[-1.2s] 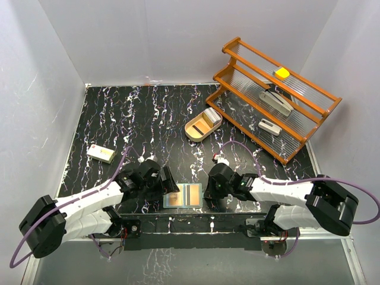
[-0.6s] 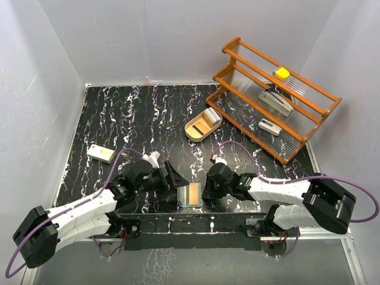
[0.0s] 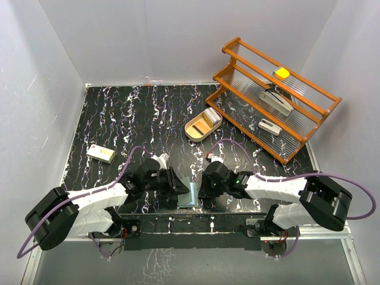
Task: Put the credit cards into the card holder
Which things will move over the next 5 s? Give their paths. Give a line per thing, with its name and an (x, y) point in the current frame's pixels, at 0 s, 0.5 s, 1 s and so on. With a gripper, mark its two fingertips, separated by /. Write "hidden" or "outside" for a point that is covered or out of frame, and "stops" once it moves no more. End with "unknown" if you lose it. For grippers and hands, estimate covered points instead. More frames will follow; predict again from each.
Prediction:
robot's right gripper: (199, 194)/(202, 193) (201, 192)/(205, 192) (199, 191)/(206, 191) (193, 188)/(202, 189) (196, 186)/(202, 186) (194, 190)/(200, 191) (192, 191)/(195, 192) stops

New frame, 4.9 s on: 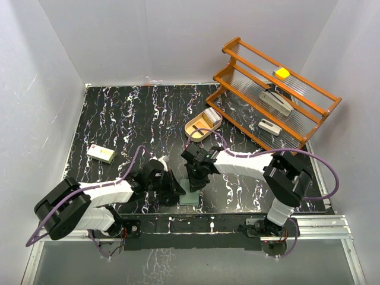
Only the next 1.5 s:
robot's left gripper: (183, 193)/(185, 192) (172, 179)/(182, 175) (152, 148)/(171, 144) (144, 151)/(164, 148)
robot's right gripper: (191, 191)/(193, 190) (189, 174)/(201, 172) (196, 141)/(218, 141) (207, 142)/(226, 144)

